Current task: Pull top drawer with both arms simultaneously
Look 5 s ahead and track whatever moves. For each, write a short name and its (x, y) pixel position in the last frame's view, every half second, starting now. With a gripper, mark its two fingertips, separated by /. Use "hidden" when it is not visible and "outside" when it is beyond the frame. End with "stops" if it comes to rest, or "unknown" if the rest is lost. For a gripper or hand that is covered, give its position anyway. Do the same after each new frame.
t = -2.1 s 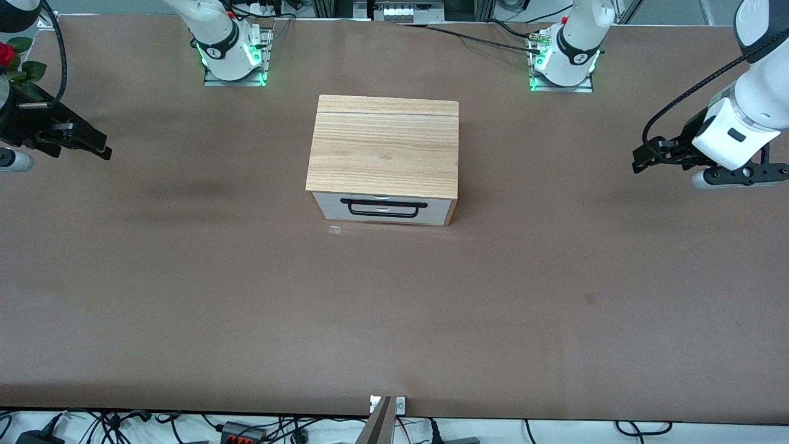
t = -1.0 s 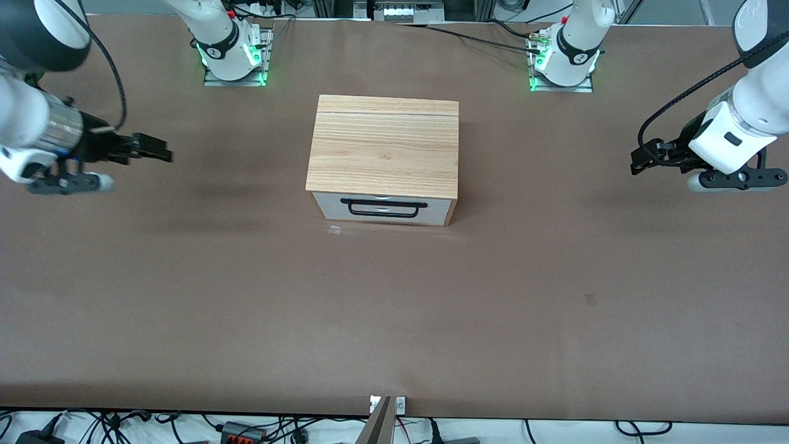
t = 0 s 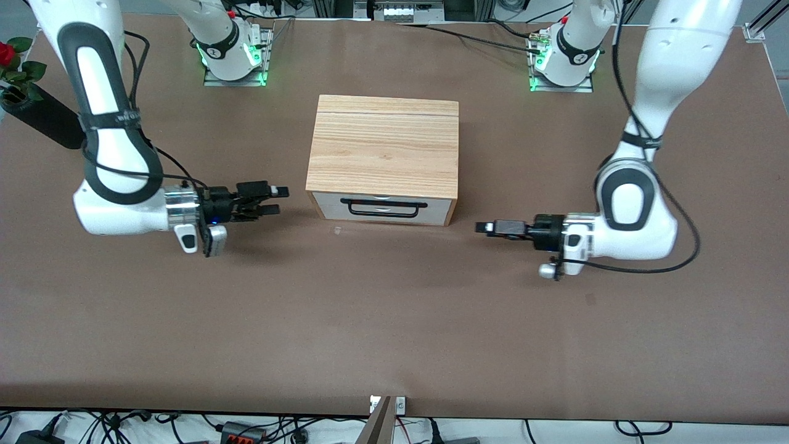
wooden drawer with white front and black handle: (383, 158) (383, 158) (383, 158) (383, 158) (383, 158) (383, 158) (383, 158) (383, 158) (383, 165) (383, 175) (382, 184)
robot's left gripper: (477, 227)/(487, 232) (424, 215)/(436, 225) (414, 220)/(425, 229) (401, 214)/(409, 221) (403, 209)/(408, 215) (400, 209)/(402, 213) (399, 208)/(402, 211) (400, 209)/(401, 210) (399, 210)/(400, 212) (399, 222)/(400, 223) (400, 238)/(401, 240)
robot's right gripper: (277, 208)/(286, 192) (331, 218)/(331, 204) (350, 217)/(351, 207) (353, 215)/(354, 209) (356, 213)/(356, 210) (356, 213)/(356, 210) (356, 213)/(356, 210) (356, 213)/(356, 210) (356, 214)/(356, 211) (355, 227)/(356, 224) (354, 243)/(354, 240)

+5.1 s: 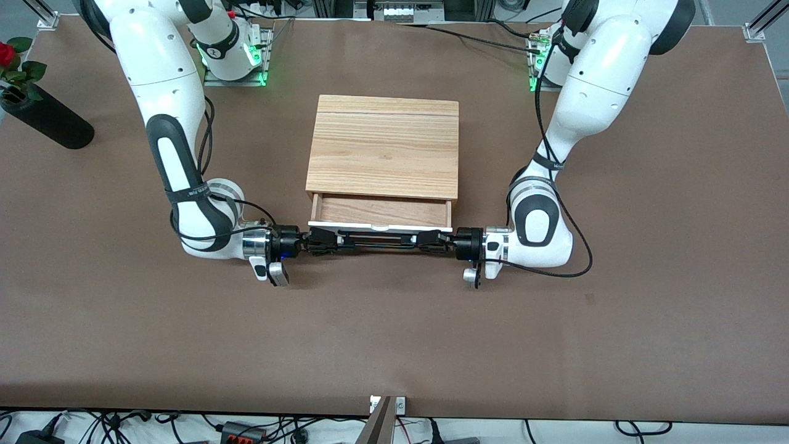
robot's left gripper: (400, 240)/(401, 242) (401, 248)/(402, 249) (402, 251)/(404, 253) (413, 257)/(419, 265) (426, 264)/(434, 273) (461, 269)/(480, 277) (524, 239)/(557, 249) (609, 213)/(650, 221) (634, 201)/(683, 204) (614, 177)/(660, 180) (614, 171)/(659, 173)
robot's right gripper: (354, 245)/(354, 242) (352, 250)/(353, 245) (344, 255)/(345, 243) (339, 254)/(342, 242) (297, 251)/(314, 238) (206, 235)/(239, 223) (115, 201)/(159, 192) (69, 172)/(119, 167) (69, 152)/(117, 153) (63, 139)/(111, 141) (59, 135)/(107, 138)

